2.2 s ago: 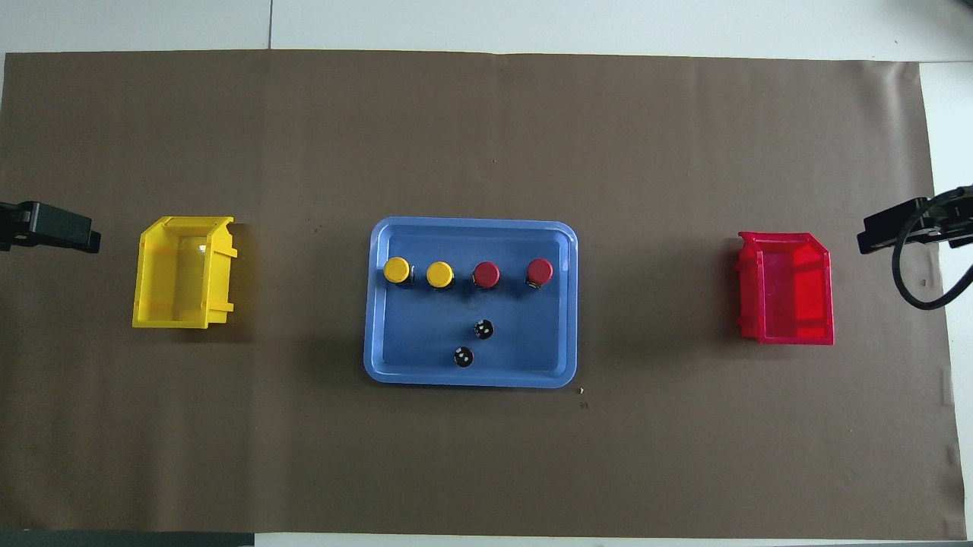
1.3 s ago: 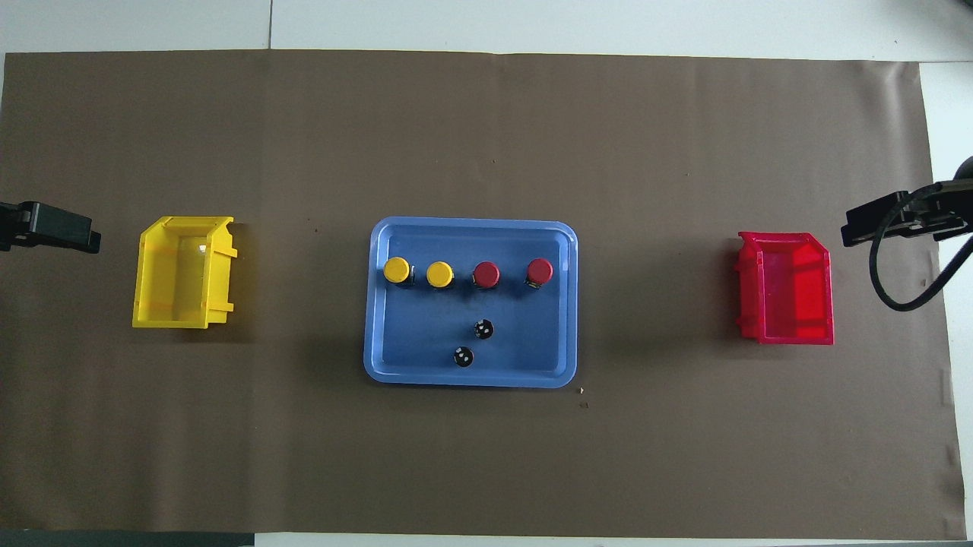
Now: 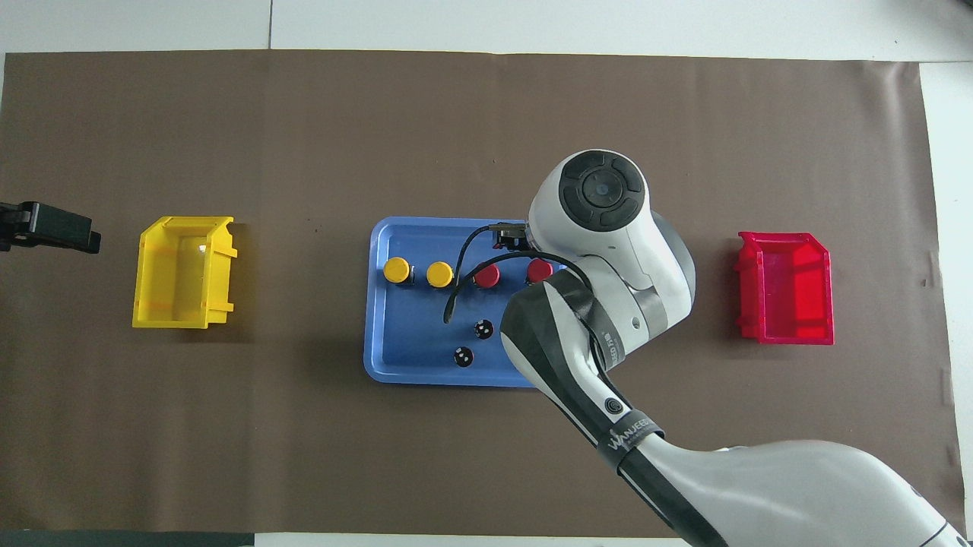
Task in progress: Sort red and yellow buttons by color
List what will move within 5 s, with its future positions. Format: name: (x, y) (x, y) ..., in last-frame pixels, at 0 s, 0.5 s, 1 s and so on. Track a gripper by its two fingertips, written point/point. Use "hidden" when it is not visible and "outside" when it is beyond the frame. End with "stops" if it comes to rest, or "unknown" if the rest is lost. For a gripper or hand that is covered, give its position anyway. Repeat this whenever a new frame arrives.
red button: (540, 273) (540, 273) hidden hidden (660, 255) (788, 265) (804, 291) (797, 300) (791, 304) (786, 307) hidden
yellow button: (397, 270) (397, 270) (397, 270) (397, 270) (397, 270) (397, 270) (397, 270) (397, 270) (397, 270) (389, 271) (330, 275)
robot's left gripper: (88, 242)/(4, 240) (88, 242)/(4, 240) (88, 242)/(4, 240) (89, 245)/(5, 243) (90, 252)/(5, 252) (350, 252)/(283, 258) (391, 245)/(345, 252) (405, 256)/(361, 264) (413, 266)/(370, 274) (405, 267)/(382, 273) (327, 264)/(299, 268)
robot's right gripper: (570, 244)/(513, 241) (569, 259)/(522, 256) (558, 266)/(515, 265) (549, 267)/(524, 266) (664, 233)/(635, 235) (828, 255)/(800, 261) (814, 282)/(789, 288) (806, 293)/(782, 298) (800, 302)/(775, 307) (830, 285)/(784, 294) (740, 224)/(674, 231)

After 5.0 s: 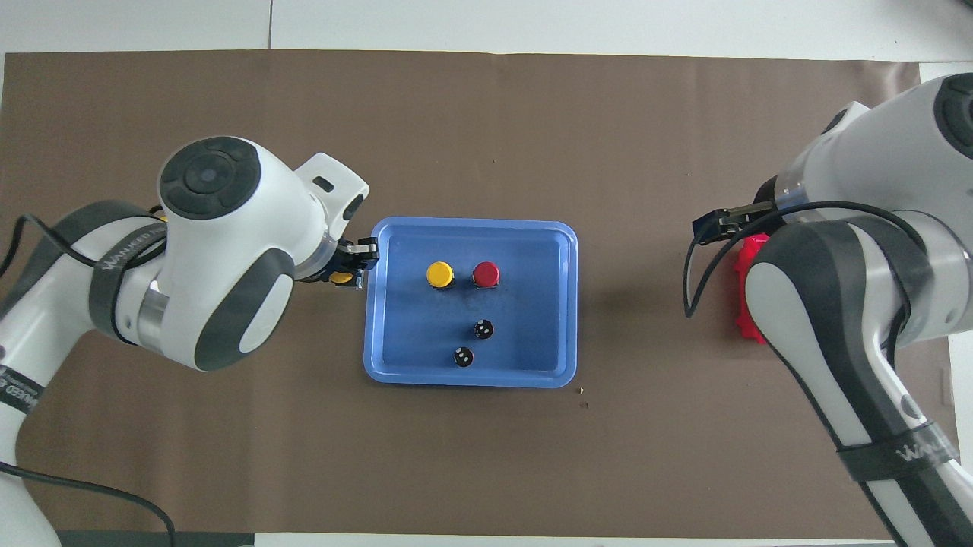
red button: (485, 275) (485, 275) hidden hidden hidden hidden (798, 239) (791, 252) (785, 268) stops
yellow button: (345, 277) (166, 256) (170, 265) (174, 275) (178, 283) (178, 283) hidden (178, 283) (178, 283) hidden (178, 283)
yellow button: (439, 275) (439, 275) (439, 275) (439, 275) (439, 275) (439, 275) (439, 275) hidden hidden (325, 228) (196, 207)
robot's left gripper: (343, 266)/(316, 270) (157, 248)/(129, 249) (171, 266)/(145, 267) (178, 277)/(148, 279) (143, 258)/(75, 260) (320, 255)/(254, 258) (445, 269)/(389, 280) (460, 264)/(413, 276) (447, 263)/(423, 270) (356, 221)/(329, 227) (175, 188)/(145, 191)
robot's right gripper: (754, 225)/(690, 233) (549, 239)/(485, 236) (505, 259)/(454, 257) (507, 270)/(466, 269) (500, 272)/(476, 271) (637, 225)/(609, 228) (846, 223)/(818, 230) (816, 244)/(791, 251) (804, 260)/(780, 266) (794, 268)/(771, 273) (816, 265)/(769, 275)

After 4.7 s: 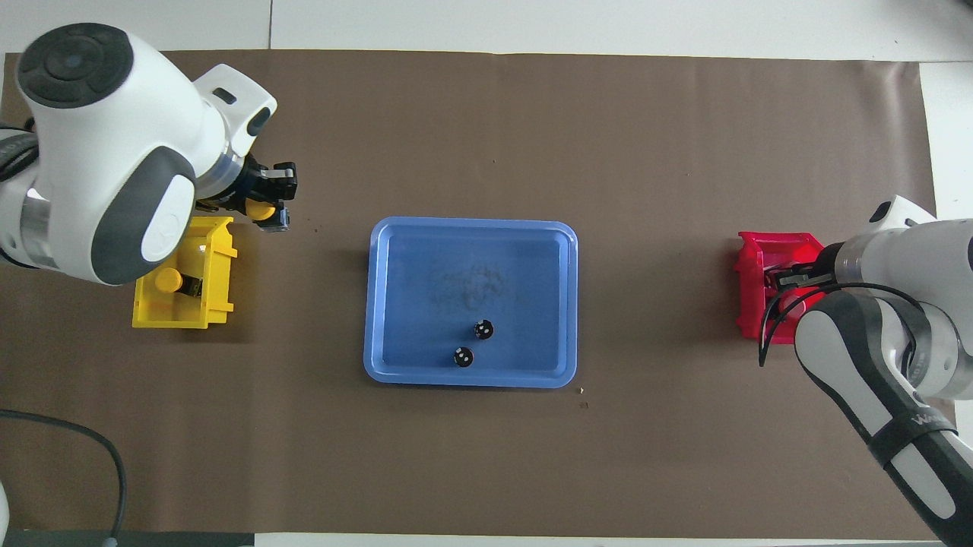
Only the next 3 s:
yellow button: (266, 213) (154, 203) (161, 234) (173, 244) (185, 246) stops
robot's left gripper: (270, 200)/(240, 205) (150, 192)/(121, 194) (168, 223)/(141, 225) (176, 233)/(149, 235) (189, 239)/(161, 240) (194, 233)/(148, 235) (185, 206)/(117, 205)
robot's right gripper: (798, 269)/(774, 274) (840, 252)/(783, 265) (932, 234)/(853, 241) (956, 247)/(874, 250) outside/(897, 248) (970, 246)/(886, 249) outside/(889, 249)

